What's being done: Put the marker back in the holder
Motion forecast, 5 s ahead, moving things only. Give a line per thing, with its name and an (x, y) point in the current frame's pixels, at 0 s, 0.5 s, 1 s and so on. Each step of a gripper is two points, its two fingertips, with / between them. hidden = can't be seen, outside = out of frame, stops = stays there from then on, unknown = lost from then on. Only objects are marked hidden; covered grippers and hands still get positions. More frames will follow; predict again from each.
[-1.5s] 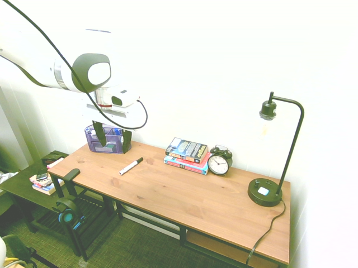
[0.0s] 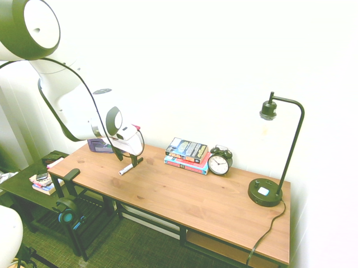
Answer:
white marker with black cap: (131, 166) (132, 167) (132, 167) (131, 164) (111, 123) (107, 109) (110, 114) (108, 117) (108, 122) (109, 128) (111, 132)
gripper: (135, 165)/(123, 159) (134, 172)/(123, 164) (133, 173)/(126, 167) (129, 170)/(127, 168) (102, 122)/(102, 120) (100, 111)/(101, 109) (111, 110)/(111, 109) (104, 113)/(105, 112) (106, 117)/(107, 115) (108, 122)/(109, 121) (112, 122)/(113, 121)

